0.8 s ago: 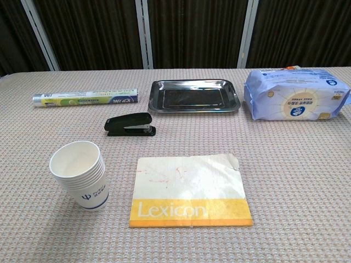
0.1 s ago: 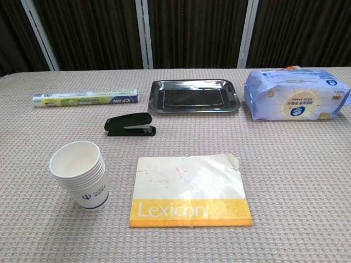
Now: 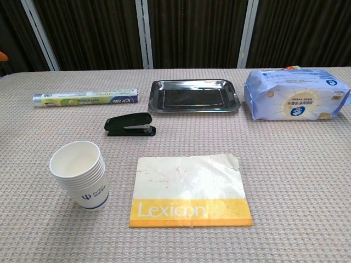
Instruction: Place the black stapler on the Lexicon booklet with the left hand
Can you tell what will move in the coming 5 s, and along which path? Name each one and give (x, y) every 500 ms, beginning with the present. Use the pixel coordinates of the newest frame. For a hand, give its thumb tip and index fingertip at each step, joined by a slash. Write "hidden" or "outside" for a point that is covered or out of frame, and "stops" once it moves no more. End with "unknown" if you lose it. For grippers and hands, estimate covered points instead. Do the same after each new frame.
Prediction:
black stapler: (130, 124) (130, 124) (130, 124) (130, 125) (132, 120) (147, 99) (201, 85) (235, 102) (230, 139) (207, 170) (186, 169)
left robot hand: (0, 107)/(8, 59) (71, 128)/(83, 94) (107, 130)/(116, 104) (125, 132)/(131, 114) (123, 127)/(126, 113) (138, 108)/(139, 93) (188, 98)/(188, 78) (219, 113)/(221, 92) (215, 146)/(219, 126) (192, 174)/(198, 156) (172, 171)/(182, 155)

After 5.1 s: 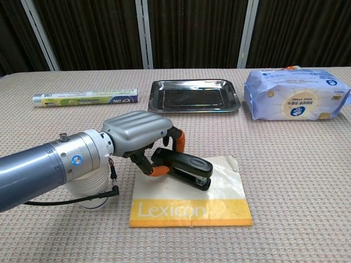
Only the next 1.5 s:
stack of white paper cups: (85, 177) (80, 173) (71, 165) (64, 163)
left robot hand: (169, 169)/(179, 155) (177, 185)/(208, 135) (157, 144)/(189, 78) (97, 93)/(121, 13)

